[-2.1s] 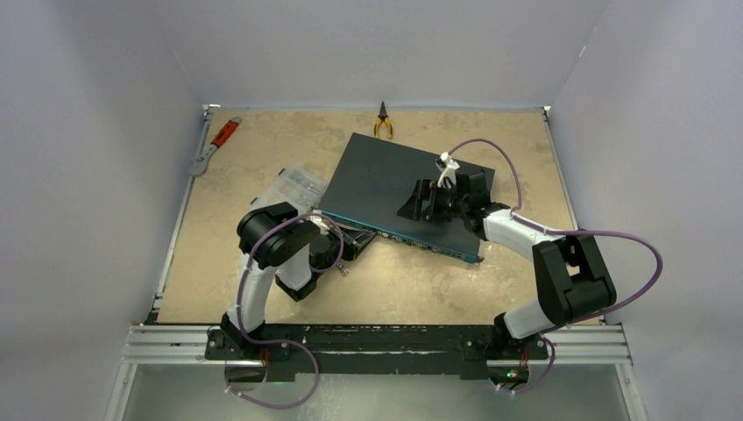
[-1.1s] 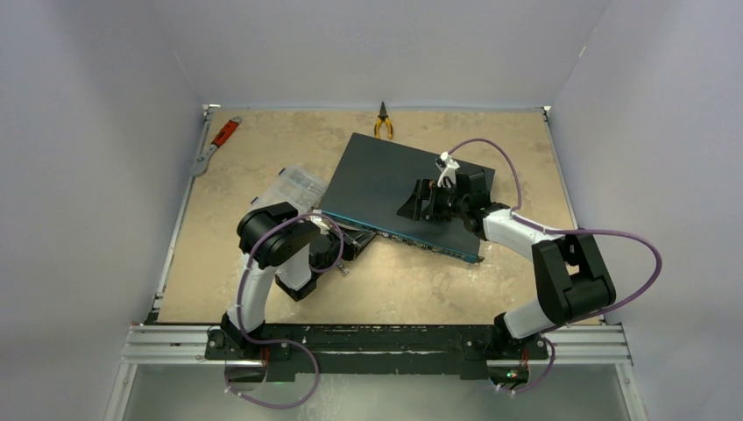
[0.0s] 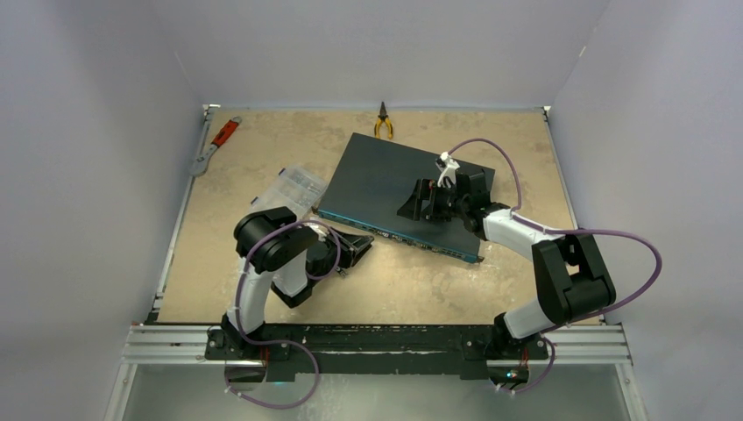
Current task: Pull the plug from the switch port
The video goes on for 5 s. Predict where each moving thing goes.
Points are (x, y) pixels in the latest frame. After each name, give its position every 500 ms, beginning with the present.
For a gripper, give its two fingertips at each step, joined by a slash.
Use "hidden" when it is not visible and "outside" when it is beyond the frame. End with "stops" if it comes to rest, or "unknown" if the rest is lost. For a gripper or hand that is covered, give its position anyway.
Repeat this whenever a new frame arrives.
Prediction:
robot's left gripper: (370, 246)/(372, 241) (376, 238)/(378, 234) (375, 240)/(377, 235) (371, 243)/(373, 237) (378, 240)/(381, 234) (382, 237)/(384, 233) (387, 238)/(390, 233) (393, 237)/(394, 236) (383, 231)/(384, 231) (384, 241)/(392, 234) (388, 238)/(392, 232)

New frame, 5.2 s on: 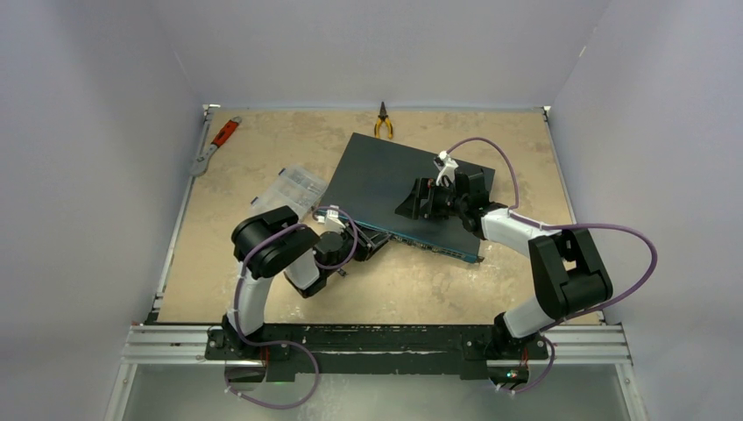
robot's left gripper: (387, 238)/(390, 233) (386, 236)/(388, 233) (387, 235)/(388, 234) (381, 238)/(381, 237) (381, 242)/(386, 236) (387, 239)/(390, 235) (387, 238)/(389, 235) (383, 246)/(385, 243) (378, 257)/(380, 256) (382, 235)/(397, 226) (365, 237)/(388, 238)

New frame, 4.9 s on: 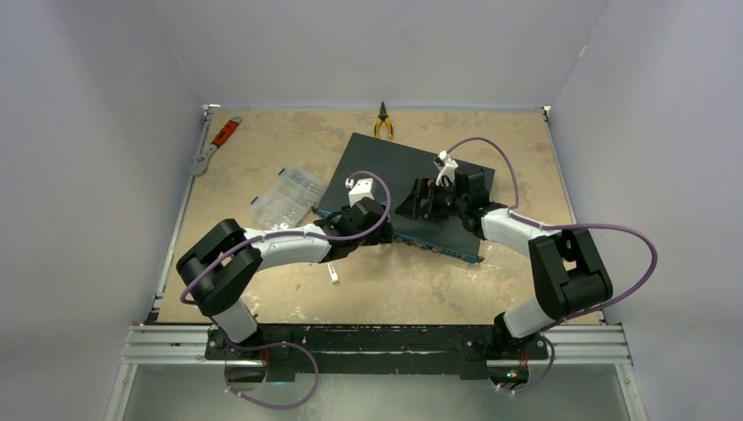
robot's left gripper: (368, 232)/(392, 231) (369, 242)/(386, 245) (385, 238)/(389, 238) (382, 244)/(386, 245) (387, 267)/(391, 269) (417, 297)/(420, 300) (414, 293)/(431, 311) (410, 270)/(432, 286) (374, 250)/(396, 256) (367, 231)/(386, 235) (373, 229)/(386, 233)

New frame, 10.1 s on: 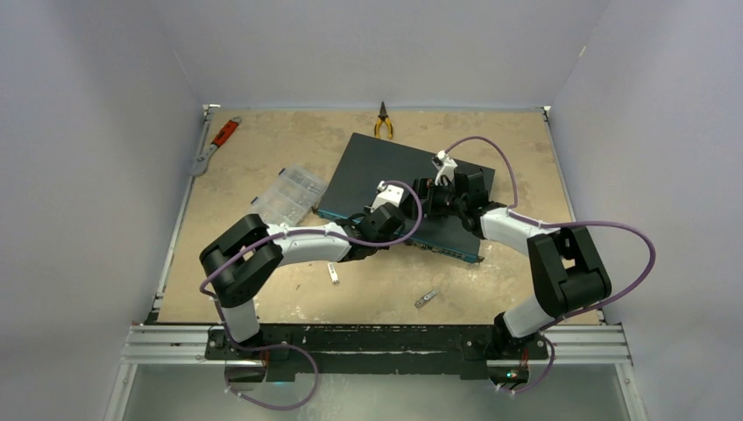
robot's left gripper: (376, 230)/(384, 233) (378, 230)/(387, 233) (380, 231)/(382, 231) (375, 230)/(377, 230) (366, 232)/(376, 234) (359, 237)/(376, 238) (362, 239)/(372, 233) (371, 240)/(376, 233) (374, 236)/(377, 230) (377, 232)/(377, 231) (369, 239)/(370, 239)

